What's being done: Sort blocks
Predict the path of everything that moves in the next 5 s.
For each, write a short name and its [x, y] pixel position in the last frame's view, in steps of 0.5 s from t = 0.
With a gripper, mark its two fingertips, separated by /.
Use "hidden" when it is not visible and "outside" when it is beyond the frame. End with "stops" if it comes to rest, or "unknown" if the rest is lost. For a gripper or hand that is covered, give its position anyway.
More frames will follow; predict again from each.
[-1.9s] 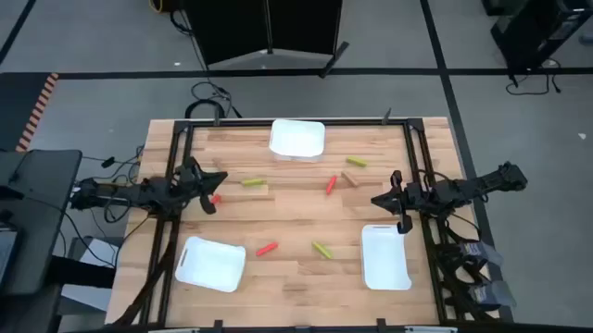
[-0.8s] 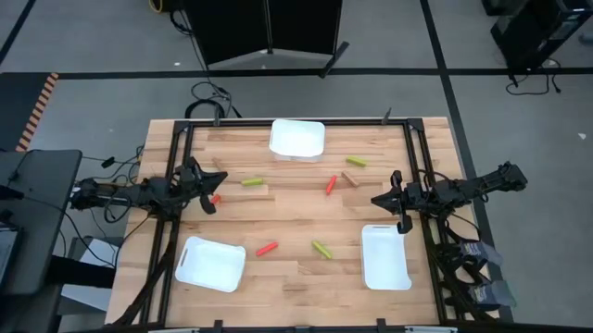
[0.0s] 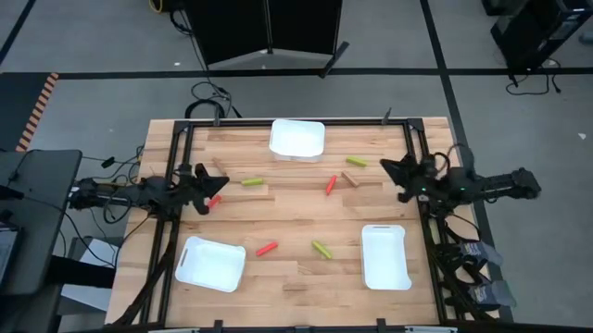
tan wooden block: [349, 179] [349, 179] hidden hidden hidden [349, 179] hidden [310, 187] [262, 222] [227, 260] [226, 269]
robot's left gripper: [230, 181]/[230, 182] [234, 179]/[235, 180] [238, 172]/[241, 175] [239, 166]/[243, 169] [239, 166]/[243, 169] [239, 165]/[243, 168] [239, 164]/[243, 168] [239, 164]/[243, 167] [241, 161]/[244, 165] [236, 156]/[238, 160] [236, 157]/[238, 161]
robot's right gripper: [378, 162]/[378, 160] [349, 151]/[350, 150] [350, 167]/[352, 164] [347, 186]/[355, 174] [350, 187]/[359, 177] [352, 186]/[358, 179] [351, 185]/[353, 182] [319, 187]/[321, 184] [258, 228]/[258, 224] [228, 264]/[227, 260] [226, 269]/[223, 256]

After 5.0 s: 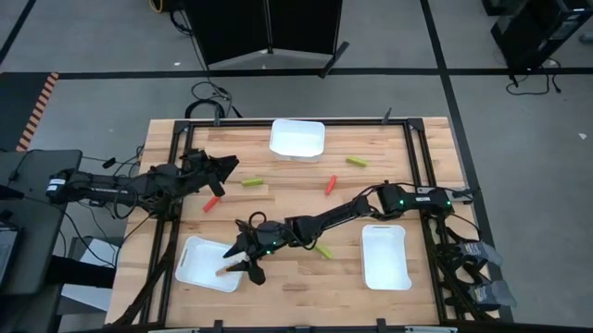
red block: [211, 203] [211, 203] [211, 203] hidden hidden hidden [271, 199] [338, 219] [373, 240] [376, 242] [377, 246]
robot's left gripper: [236, 157]/[238, 161] [237, 163]/[241, 167] [233, 182]/[239, 188] [206, 197]/[217, 207] [206, 201]/[216, 210] [215, 207]/[217, 209] [273, 201]/[275, 204] [344, 222]/[344, 226] [373, 242]/[373, 246] [373, 238]/[373, 249] [357, 217]/[357, 228]
robot's right gripper: [226, 269]/[223, 256] [265, 220]/[266, 211] [320, 188]/[323, 179] [335, 183]/[338, 175] [333, 184]/[336, 175] [333, 184]/[337, 175] [333, 175]/[337, 166] [348, 165]/[352, 153] [358, 165]/[361, 152] stops

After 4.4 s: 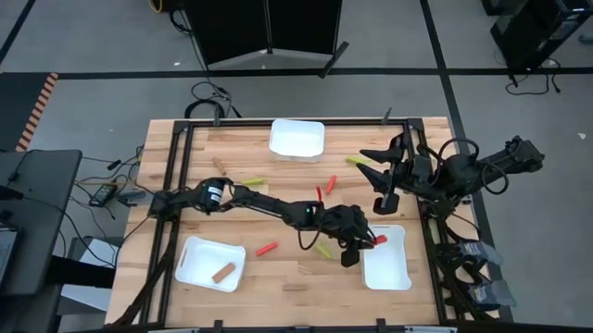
red block: [375, 241] [377, 245] [378, 249] stops
green block: [322, 250] [322, 250] [322, 250] [322, 250] hidden hidden hidden hidden [298, 142] [302, 130] [298, 143]
robot's left gripper: [373, 239]/[373, 247] [370, 227]/[369, 239] [293, 181]/[295, 189] [253, 169]/[254, 176] [252, 169]/[253, 176] [253, 170]/[254, 177] [253, 171]/[254, 178] [253, 171]/[254, 178] [253, 172]/[254, 178] [253, 171]/[254, 178] [250, 168]/[253, 172]
robot's right gripper: [358, 165]/[361, 152] [356, 167]/[359, 154] [327, 178]/[332, 168] [320, 233]/[322, 224] [321, 251]/[324, 240] [320, 257]/[325, 241] [320, 250]/[323, 243] [308, 221]/[310, 217] [296, 134]/[298, 131] [296, 131]/[302, 125] [297, 124]/[305, 114]

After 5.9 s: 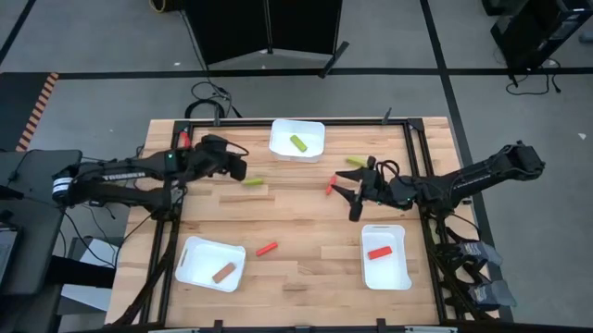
robot's left gripper: [234, 154]/[241, 157] [237, 154]/[244, 159] [214, 153]/[222, 155] [218, 155]/[226, 158] [214, 157]/[222, 159] [215, 168]/[223, 169] [221, 166]/[228, 168] [225, 161]/[230, 171] [225, 157]/[229, 170] [227, 167]/[228, 172] [236, 163]/[237, 168]

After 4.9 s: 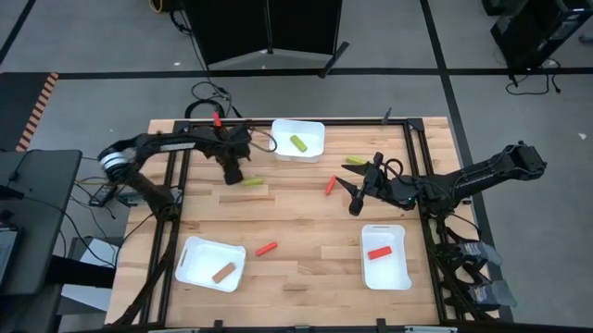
robot's left gripper: [234, 161]/[235, 166] [226, 205]/[226, 211] [212, 255]/[212, 262] [219, 254]/[218, 270] [236, 199]/[242, 214] [238, 184]/[246, 199] [239, 183]/[246, 198] [238, 182]/[246, 197] [246, 189]/[253, 203] [264, 193]/[269, 208] [271, 198]/[274, 212]
robot's right gripper: [336, 177]/[342, 166] [336, 178]/[342, 166] [336, 178]/[342, 166] [341, 169]/[348, 160] [356, 166]/[366, 156] [342, 183]/[344, 168] [334, 194]/[328, 180] [332, 196]/[327, 187] [336, 192]/[335, 188] [371, 242]/[370, 238] [384, 265]/[384, 260]

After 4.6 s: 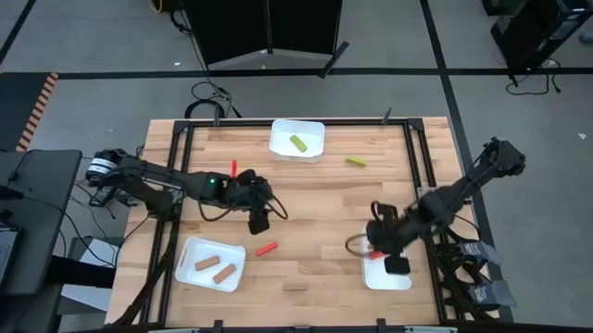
green block: hidden hidden hidden hidden [252, 182] [252, 182] hidden hidden [284, 150] stops
robot's left gripper: [269, 196]/[273, 210] [271, 198]/[275, 212] [253, 173]/[259, 186] [249, 172]/[253, 185] [251, 178]/[253, 187] [264, 170]/[265, 174] [291, 136]/[292, 139] [287, 130]/[293, 145] [256, 145]/[261, 161] [229, 166]/[234, 181] [229, 173]/[234, 188]
robot's right gripper: [376, 250]/[375, 246] [385, 265]/[386, 255] [372, 259]/[375, 238] [365, 255]/[366, 236] [363, 253]/[364, 234] [362, 250]/[363, 232] [357, 250]/[359, 232] [356, 249]/[357, 231] [336, 245]/[337, 227] [294, 255]/[293, 238] [272, 256]/[270, 240]

